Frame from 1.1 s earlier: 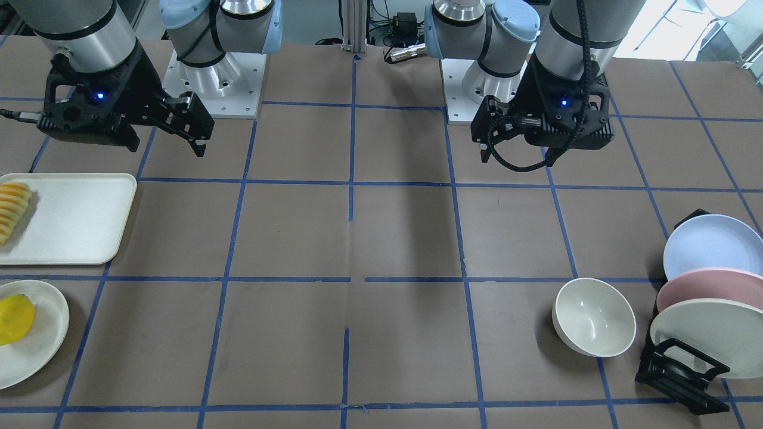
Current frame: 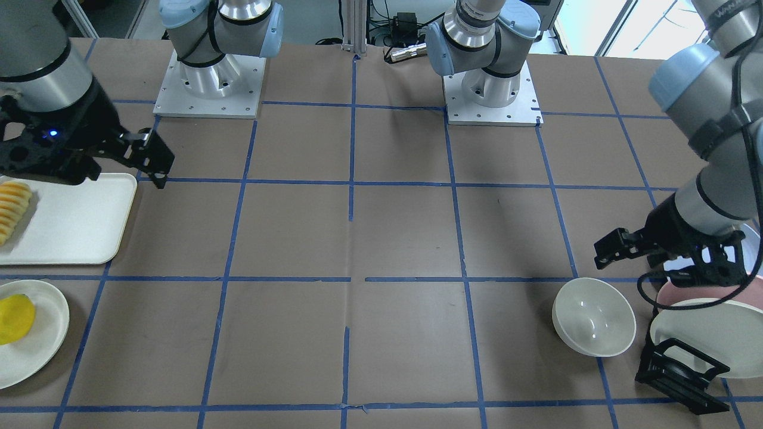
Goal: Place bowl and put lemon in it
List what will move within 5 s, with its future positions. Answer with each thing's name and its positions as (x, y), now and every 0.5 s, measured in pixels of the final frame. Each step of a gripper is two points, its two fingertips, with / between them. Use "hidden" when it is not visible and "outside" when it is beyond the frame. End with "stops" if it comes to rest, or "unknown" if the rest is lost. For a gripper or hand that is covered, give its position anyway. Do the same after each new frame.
white bowl: (594, 317) (593, 317) (591, 317) (590, 317) (587, 318) (583, 318) (569, 307) (555, 297) (483, 285) (410, 274) (343, 265)
yellow lemon: (12, 319) (12, 319) (12, 319) (12, 319) (12, 319) (12, 319) hidden hidden hidden hidden (114, 278)
robot's left gripper: (646, 261)/(598, 263) (650, 300)/(604, 299) (641, 310)/(598, 309) (625, 309)/(594, 309) (626, 311)/(596, 311) (624, 310)/(595, 310) (610, 311)/(610, 311) (601, 300)/(601, 300) (494, 290)/(494, 290) (389, 272)/(389, 272) (382, 265)/(382, 265)
robot's right gripper: (164, 182)/(103, 175) (75, 238)/(17, 228) (36, 289)/outside (25, 309)/outside (22, 318)/outside (29, 324)/outside (22, 325)/outside outside outside (73, 296)/(34, 290) (139, 286)/(99, 280)

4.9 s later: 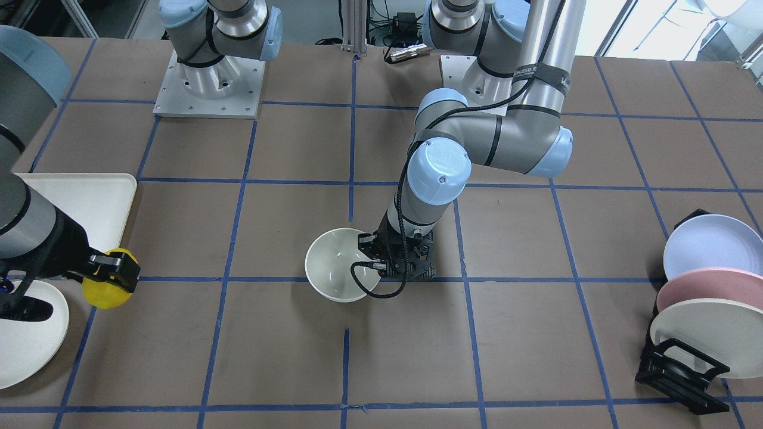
yellow lemon: (108, 279) (168, 272) (232, 266) (303, 265) (344, 265) stops
robot's left gripper: (382, 265)/(382, 265) (410, 273)/(385, 272) (506, 234)/(454, 235) (552, 179)/(497, 182) (559, 171)/(504, 174) (561, 169)/(506, 173) (562, 167)/(506, 170) (562, 162)/(506, 166) stops
robot's right gripper: (133, 286)/(94, 281) (188, 280)/(150, 275) (268, 264)/(232, 259) (335, 261)/(301, 257) (364, 271)/(332, 266) (362, 270)/(332, 265) (361, 270)/(332, 265) (359, 269)/(329, 264) (362, 268)/(319, 260) (310, 253)/(261, 243) (226, 209)/(169, 200)

